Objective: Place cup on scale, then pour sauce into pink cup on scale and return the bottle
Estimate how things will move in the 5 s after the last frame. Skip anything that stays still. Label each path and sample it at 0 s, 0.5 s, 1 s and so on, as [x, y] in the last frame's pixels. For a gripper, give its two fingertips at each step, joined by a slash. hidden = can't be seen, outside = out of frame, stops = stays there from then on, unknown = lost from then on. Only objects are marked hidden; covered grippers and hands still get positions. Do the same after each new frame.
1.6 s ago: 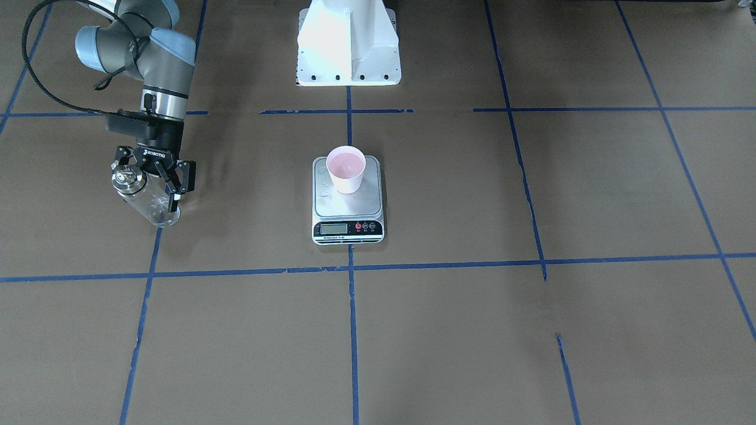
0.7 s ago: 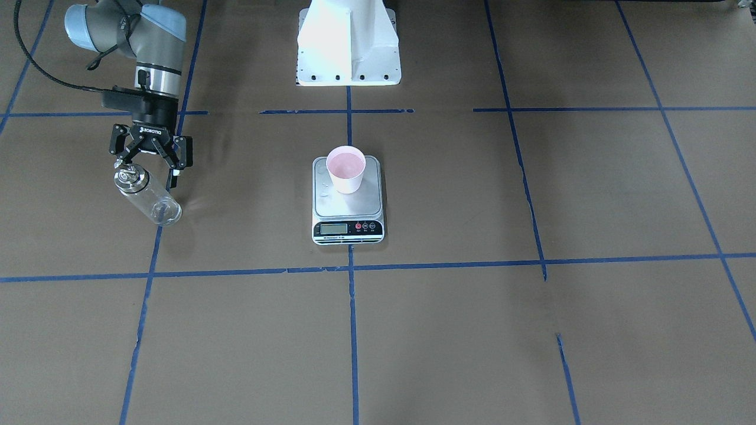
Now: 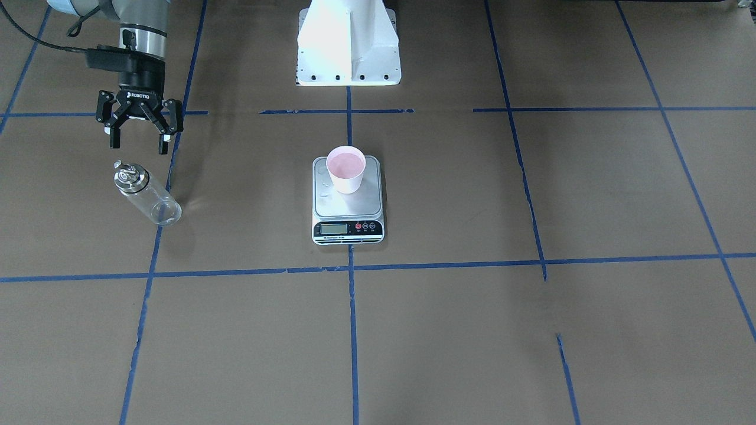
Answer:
robot's right gripper: [161, 154]/[117, 148] [143, 125]/[92, 115] [116, 132]/[57, 119] [38, 152]/outside outside outside outside outside outside outside outside

